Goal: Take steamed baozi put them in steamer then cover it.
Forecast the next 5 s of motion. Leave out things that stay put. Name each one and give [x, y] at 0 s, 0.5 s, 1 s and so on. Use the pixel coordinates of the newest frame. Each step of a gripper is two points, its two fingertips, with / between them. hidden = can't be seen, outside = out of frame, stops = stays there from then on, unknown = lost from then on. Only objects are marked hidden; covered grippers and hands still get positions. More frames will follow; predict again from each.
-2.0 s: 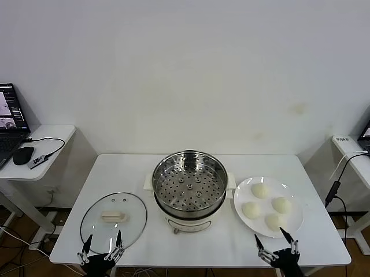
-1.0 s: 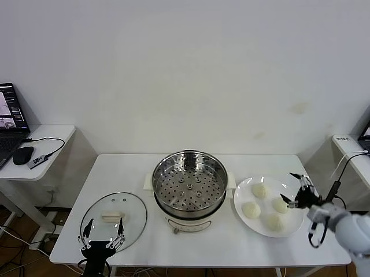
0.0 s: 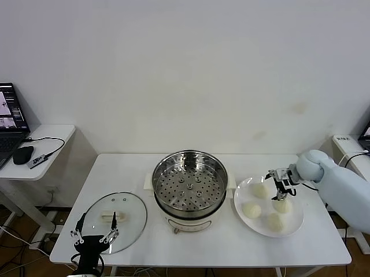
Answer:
white baozi: [261, 190] [261, 190] [261, 190] [262, 182] [264, 174] [244, 150] [208, 150] [189, 162] [187, 168] stops
robot's left gripper: [86, 212]/[115, 211] [85, 211]/[114, 210] [84, 211]/[113, 211] [84, 210]/[113, 209] [86, 206]/[115, 205] [86, 202]/[115, 202] [81, 201]/[111, 201] [79, 202]/[109, 201] [79, 202]/[109, 201] [80, 201]/[110, 200] [79, 197]/[110, 197]
robot's right gripper: [266, 180]/[271, 199] [262, 181]/[268, 199] [261, 185]/[265, 199] [261, 184]/[265, 196] [264, 170]/[268, 183] [246, 142]/[250, 155] [202, 141]/[209, 154] [182, 159]/[194, 168] [181, 166]/[193, 173] [181, 159]/[199, 169] [201, 145]/[216, 162]

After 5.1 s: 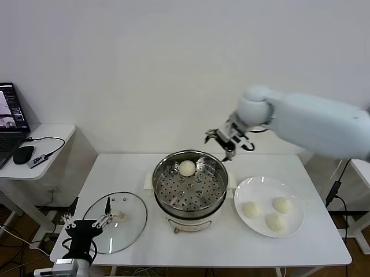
white baozi: [251, 209] [251, 209] [251, 209] [251, 209] [251, 209] [251, 209] [251, 209] [251, 208] [251, 208] [251, 208] [257, 196]
robot's right gripper: [210, 144]/[224, 163] [258, 161]/[266, 183] [265, 187]/[272, 209] [253, 195]/[260, 215] [247, 200]/[253, 217] [249, 200]/[254, 213] [257, 197]/[261, 210] [256, 196]/[263, 216] [250, 199]/[257, 218] [250, 203]/[255, 217] [254, 194]/[259, 206]

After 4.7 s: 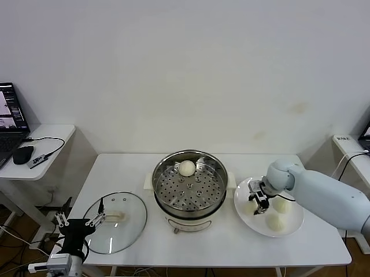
white baozi: [251, 207] [261, 189] [240, 156] [200, 168] [173, 178] [168, 182] stops
robot's left gripper: [73, 195]/[103, 196] [75, 194]/[105, 195] [74, 192]/[104, 193] [68, 193]/[99, 193] [68, 192]/[99, 192] [68, 192]/[99, 192] [69, 192]/[100, 192] [76, 192]/[106, 193] [80, 195]/[110, 196] [77, 198]/[107, 199] [75, 198]/[104, 199]
robot's right gripper: [250, 202]/[255, 215] [259, 183]/[263, 196] [237, 151]/[241, 165] [193, 161]/[196, 175] [171, 175]/[174, 189] [168, 175]/[171, 191] [180, 162]/[186, 182] [228, 165]/[237, 187] [271, 188]/[279, 210] [279, 208]/[288, 230] [275, 209]/[282, 230]

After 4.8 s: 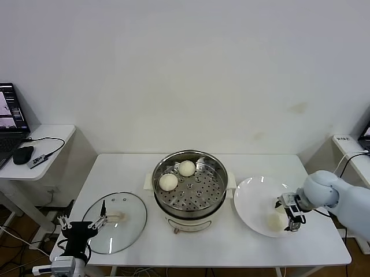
white baozi: [276, 222] [277, 216] [278, 210] [272, 194] [247, 162] [206, 162] [197, 177] [189, 193] [187, 199] stops
robot's left gripper: [75, 198]/[105, 199] [74, 198]/[104, 199] [74, 198]/[104, 199] [76, 197]/[106, 197] [73, 197]/[103, 197] [65, 197]/[96, 197] [62, 199]/[93, 197] [61, 201]/[92, 199] [62, 201]/[93, 199] [63, 199]/[94, 197] [67, 194]/[98, 194]
robot's right gripper: [277, 209]/[284, 231] [273, 211]/[279, 232] [273, 213]/[278, 228] [272, 190]/[276, 205] [246, 153]/[251, 168] [199, 157]/[208, 171] [178, 181]/[191, 192] [178, 192]/[193, 200] [180, 197]/[197, 205] [180, 185]/[202, 196] [212, 158]/[228, 177]

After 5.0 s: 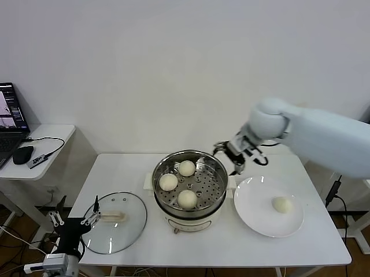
white baozi: [282, 205] [282, 205] [282, 205] [282, 205] [283, 204] [284, 203] [280, 197] [254, 178] [227, 158] [217, 163] [211, 174]
robot's left gripper: [67, 194]/[98, 194] [73, 194]/[103, 195] [75, 196]/[105, 197] [72, 197]/[102, 198] [70, 198]/[101, 198] [69, 198]/[100, 199] [70, 197]/[101, 198] [75, 194]/[105, 195] [74, 194]/[104, 195] [69, 195]/[99, 195] [68, 195]/[99, 195]
robot's right gripper: [212, 158]/[228, 177] [264, 165]/[273, 187] [285, 187]/[292, 208] [285, 192]/[291, 212] [281, 194]/[286, 213] [282, 198]/[286, 212] [286, 194]/[289, 207] [277, 167]/[280, 181] [233, 146]/[235, 161] [206, 165]/[208, 179] [208, 176]/[210, 189]

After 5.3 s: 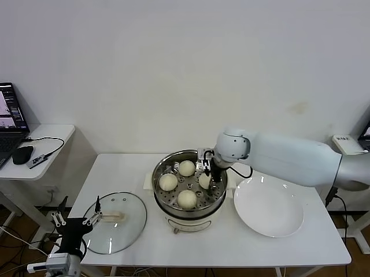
robot's left gripper: [69, 195]/[99, 195] [68, 195]/[99, 195] [73, 195]/[103, 195] [81, 199]/[110, 200] [79, 201]/[106, 207] [101, 207]/[112, 221] [106, 207]/[110, 222] [106, 201]/[109, 216] [108, 193]/[110, 208] [110, 194]/[112, 203] [110, 200]/[111, 202]
robot's right gripper: [209, 175]/[210, 189] [208, 165]/[208, 185] [207, 149]/[201, 170] [223, 133]/[206, 148] [270, 164]/[248, 169] [291, 204]/[267, 206] [295, 217]/[271, 218] [294, 221]/[270, 222] [290, 224]/[266, 225] [286, 224]/[262, 226] [284, 225]/[260, 226]

